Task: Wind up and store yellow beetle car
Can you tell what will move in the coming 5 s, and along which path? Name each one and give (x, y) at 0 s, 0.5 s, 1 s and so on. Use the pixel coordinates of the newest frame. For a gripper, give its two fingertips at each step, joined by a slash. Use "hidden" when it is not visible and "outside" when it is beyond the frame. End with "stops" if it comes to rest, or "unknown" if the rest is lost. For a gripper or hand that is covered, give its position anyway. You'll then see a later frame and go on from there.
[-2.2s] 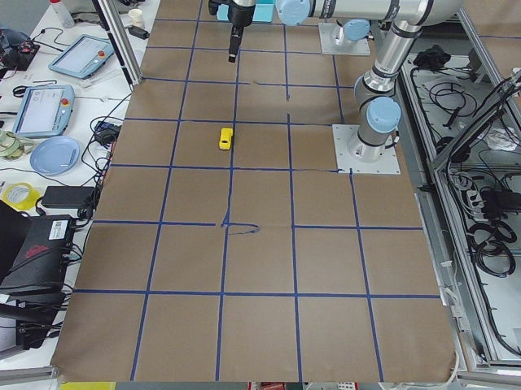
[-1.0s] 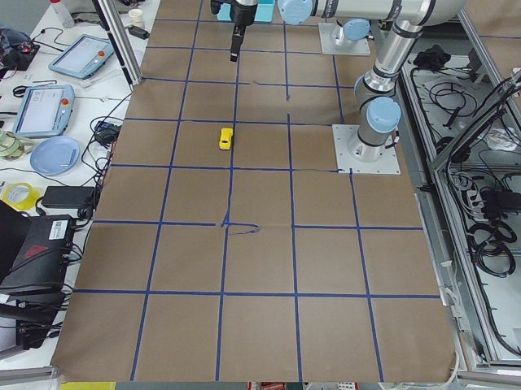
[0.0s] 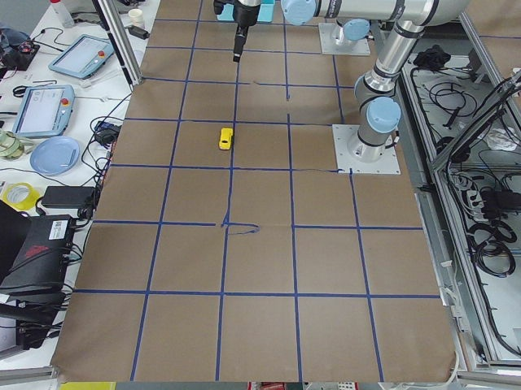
robot's left gripper: (236, 62)/(239, 47) (238, 64)/(241, 49) (238, 64)/(241, 49) (239, 66)/(242, 50) (236, 70)/(242, 54) (228, 77)/(245, 65) (219, 95)/(241, 89) (209, 115)/(231, 117) (210, 129)/(230, 132) (214, 134)/(233, 135) (217, 138)/(233, 138)

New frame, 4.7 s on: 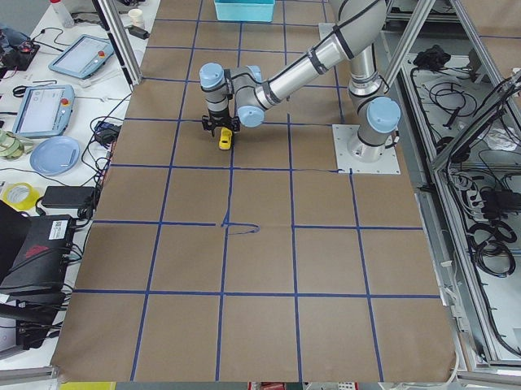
yellow beetle toy car: (225, 139) (225, 139) (224, 140) (223, 142) (223, 146) (223, 151) (223, 158) (224, 162) (227, 142) (233, 105) (238, 68)
robot's left gripper: (215, 136)/(233, 136) (218, 139)/(232, 139) (219, 140)/(229, 141) (219, 141)/(229, 141) (219, 146)/(229, 146) (219, 153)/(229, 154) (220, 160)/(230, 160) (220, 164)/(230, 164) (214, 163)/(235, 164) stops

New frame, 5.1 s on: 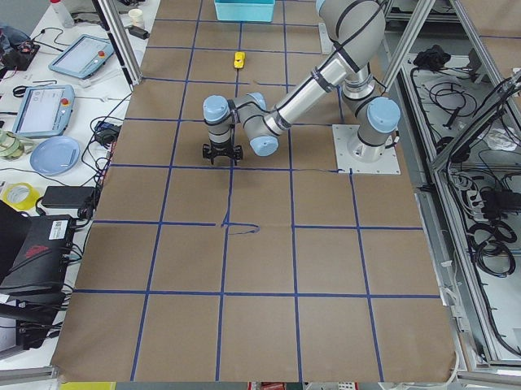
yellow beetle toy car: (239, 60) (241, 45) (243, 31) (243, 31) (243, 31) (243, 31) hidden hidden hidden hidden hidden
robot's left gripper: (214, 163)/(235, 163) (214, 163)/(235, 163) (213, 162)/(234, 161) (210, 152)/(230, 145) (213, 111)/(229, 99) (220, 74)/(232, 59) (231, 59)/(238, 43) (221, 56)/(228, 40) stops
robot's right gripper: outside outside outside (250, 11)/(235, 4) (252, 24)/(237, 18) (251, 31)/(237, 27) (250, 35)/(237, 32) (246, 33)/(238, 31) (244, 19)/(236, 17) outside outside

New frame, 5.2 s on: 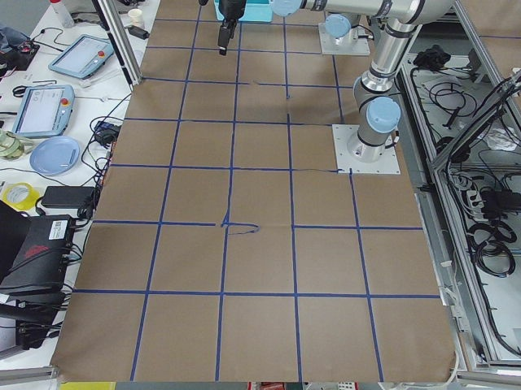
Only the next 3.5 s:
robot's right gripper: outside (250, 1)/(242, 1) (250, 3)/(241, 3) outside outside outside outside outside

